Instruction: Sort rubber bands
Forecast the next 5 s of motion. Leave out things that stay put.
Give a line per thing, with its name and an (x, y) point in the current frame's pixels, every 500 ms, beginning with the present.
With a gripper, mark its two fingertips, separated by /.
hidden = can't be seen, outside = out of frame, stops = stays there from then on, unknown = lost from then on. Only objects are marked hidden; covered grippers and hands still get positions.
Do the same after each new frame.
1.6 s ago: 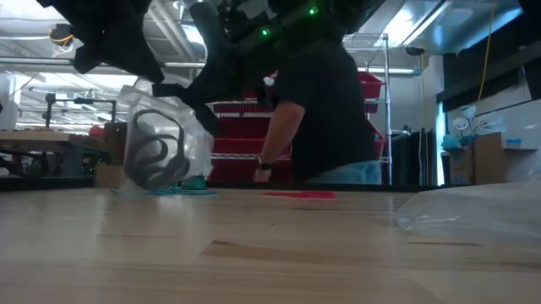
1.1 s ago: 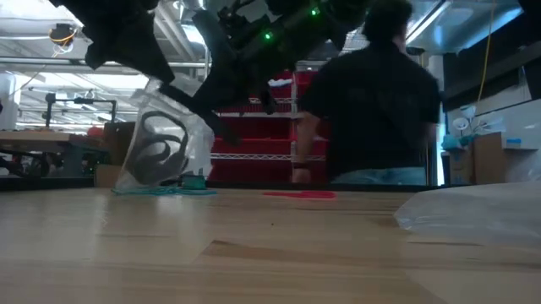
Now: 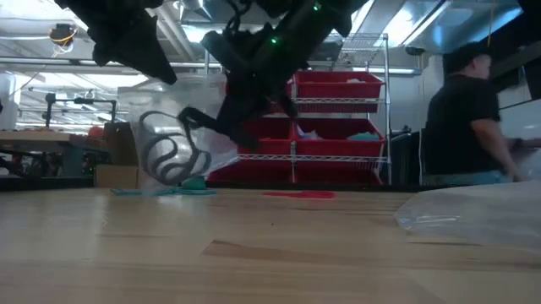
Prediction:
clear plastic zip bag: (175, 135) (172, 136) (170, 137) (167, 139) (169, 130) (172, 122) (171, 105) (167, 96) (163, 102) (160, 107) (161, 112)
black rubber band: (173, 152) (168, 155) (163, 158) (158, 160) (161, 149) (164, 138) (166, 120) (161, 114) (158, 121) (157, 125) (158, 126)
black rubber band: (217, 127) (209, 116) (200, 105) (191, 95) (189, 61) (187, 27) (176, 12) (164, 19) (164, 35) (167, 48) (173, 64)
robot's left gripper: (175, 80)/(175, 80) (174, 85)/(174, 85) (169, 89)/(169, 89) (165, 87)/(165, 87) (165, 87)/(165, 87) (164, 74)/(164, 74) (162, 48)/(162, 48) (162, 38)/(162, 38) (160, 51)/(160, 51) (161, 54)/(161, 54) (157, 61)/(157, 61)
robot's right gripper: (218, 131)/(218, 131) (205, 112)/(206, 112) (190, 112)/(191, 112) (178, 85)/(178, 85) (166, 64)/(166, 63) (175, 22)/(175, 22) outside (155, 25)/(155, 25) (156, 36)/(157, 36) (162, 51)/(162, 51) (158, 47)/(159, 47)

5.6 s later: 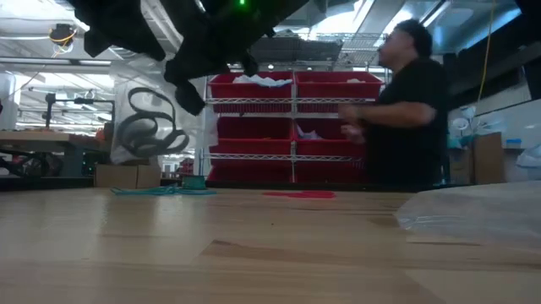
clear plastic zip bag: (162, 110) (158, 137) (151, 145) (144, 154) (140, 159) stops
black rubber band: (151, 127) (145, 152) (140, 160) (136, 168) (133, 172) (133, 173) (133, 173) (131, 173) (128, 173) stops
black rubber band: (184, 83) (200, 125) (187, 128) (174, 131) (168, 137) (171, 144) (174, 152) (196, 164) (237, 177) (233, 182) (227, 201)
robot's left gripper: (164, 56)/(164, 56) (165, 83)/(165, 83) (165, 127)/(165, 127) (162, 116)/(162, 116) (165, 113)/(165, 113) (162, 116)/(162, 116) (150, 124)/(150, 124) (146, 124)/(146, 124) stops
robot's right gripper: (168, 80)/(169, 80) (182, 124)/(183, 124) (195, 135)/(195, 135) (173, 113)/(173, 113) (157, 147)/(158, 146) (171, 172)/(171, 171) (175, 176)/(176, 175) (191, 145)/(191, 145) (229, 182)/(229, 182) (221, 176)/(225, 175) (215, 156)/(220, 151)

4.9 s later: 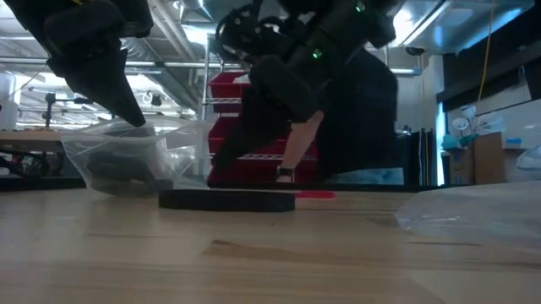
clear plastic zip bag: (138, 156) (138, 156) (138, 156) (138, 156) (138, 156) (137, 157) (134, 157) (132, 158) (131, 158) (140, 148) (147, 144)
robot's left gripper: (142, 125)/(142, 125) (142, 125)/(142, 125) (142, 125)/(142, 125) (142, 125)/(142, 125) (141, 125)/(141, 125) (142, 125)/(142, 125) (142, 125)/(142, 125) (135, 129)/(135, 129) (134, 129)/(134, 129) (147, 104)/(147, 104) (163, 93)/(163, 93)
robot's right gripper: (218, 163)/(223, 158) (214, 152)/(218, 147) (214, 152)/(217, 147) (214, 152)/(217, 147) (214, 152)/(217, 147) (214, 152)/(218, 147) (214, 152)/(217, 147) (213, 150)/(216, 145) (186, 99)/(189, 96) (164, 117)/(163, 102) (170, 136)/(163, 115)

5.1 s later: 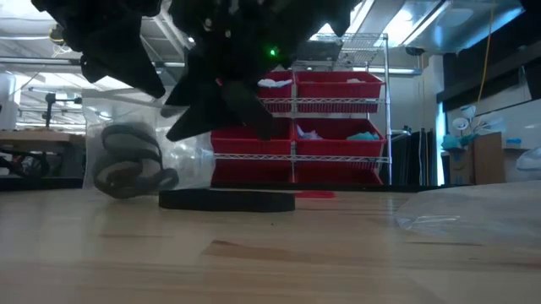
clear plastic zip bag: (148, 144) (150, 144) (149, 142) (151, 142) (149, 142) (146, 142) (143, 142) (144, 144) (140, 144) (161, 143) (167, 144)
black rubber band: (133, 164) (136, 165) (133, 164) (135, 164) (131, 164) (126, 165) (121, 165) (123, 165) (118, 166) (144, 165) (148, 165)
robot's left gripper: (162, 94)/(162, 94) (161, 96)/(161, 96) (151, 84)/(151, 84) (152, 96)/(152, 96) (144, 94)/(143, 89) (150, 81)/(146, 68) (158, 98)/(156, 89) (156, 114)/(156, 113) (155, 125)/(155, 123) (171, 103)/(171, 103) (170, 104)/(170, 104)
robot's right gripper: (170, 137)/(164, 116) (170, 128)/(170, 127) (171, 128)/(171, 128) (166, 128)/(166, 128) (166, 129)/(166, 129) (166, 128)/(166, 128) (166, 128)/(166, 128) (166, 129)/(166, 129) (166, 129)/(166, 129) (169, 132)/(169, 132) (180, 104)/(185, 102)

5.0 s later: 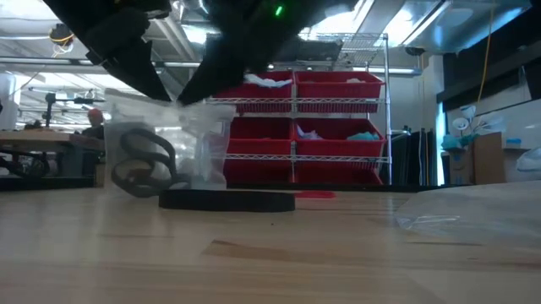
clear plastic zip bag: (167, 144) (165, 145) (164, 146) (164, 146) (164, 146) (164, 146) (163, 146) (162, 147) (161, 147) (159, 140) (157, 132)
black rubber band: (148, 165) (145, 165) (144, 166) (144, 166) (144, 166) (144, 166) (143, 166) (143, 166) (142, 166) (140, 162) (139, 152)
black rubber band: (227, 201) (227, 201) (227, 201) (224, 199) (225, 200) (225, 200) (230, 200) (234, 201) (239, 201) (210, 78) (199, 14)
robot's left gripper: (170, 104)/(170, 104) (169, 104)/(169, 104) (168, 106)/(168, 106) (168, 105)/(168, 105) (168, 105)/(168, 105) (168, 105)/(168, 105) (167, 105)/(167, 105) (167, 106)/(167, 106) (167, 106)/(167, 106) (164, 100)/(164, 100) (160, 72)/(160, 72)
robot's right gripper: (180, 104)/(185, 102) (243, 113)/(242, 126) (229, 197)/(234, 185) (227, 192)/(236, 179) (225, 189)/(233, 181) (227, 199)/(233, 200) (230, 196)/(230, 206) (223, 208)/(233, 198) (222, 211)/(228, 205) (211, 123)/(211, 123) outside

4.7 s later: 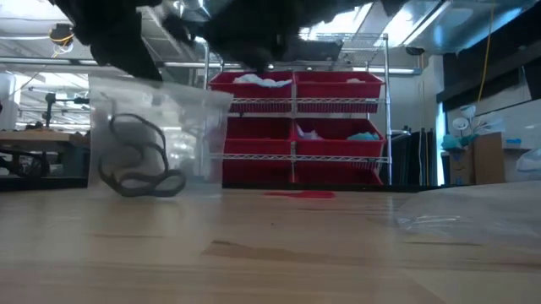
clear plastic zip bag: (158, 138) (156, 127) (166, 121) (158, 127) (159, 130) (171, 127) (165, 131) stops
black rubber band: (139, 160) (139, 147) (148, 142) (141, 146) (147, 152) (161, 149) (151, 152) (152, 151) (151, 151) (149, 152) (147, 153)
black rubber band: (198, 29) (200, 4) (178, 30) (176, 57) (172, 87) (178, 101) (174, 94) (174, 96) (173, 100) (169, 106) (165, 112)
robot's left gripper: (162, 85)/(162, 85) (160, 71)/(160, 70) (168, 62)/(168, 62) (164, 71)/(164, 71) (166, 74)/(166, 74) (173, 71)/(173, 71) (165, 76)/(165, 76) stops
robot's right gripper: (198, 43)/(198, 43) outside (151, 4)/(151, 4) (148, 45)/(148, 45) (159, 94)/(159, 94) (172, 113)/(172, 113) (162, 80)/(172, 88) (167, 70)/(180, 81) (167, 67)/(182, 79) (173, 63)/(185, 73) (177, 63)/(189, 73)

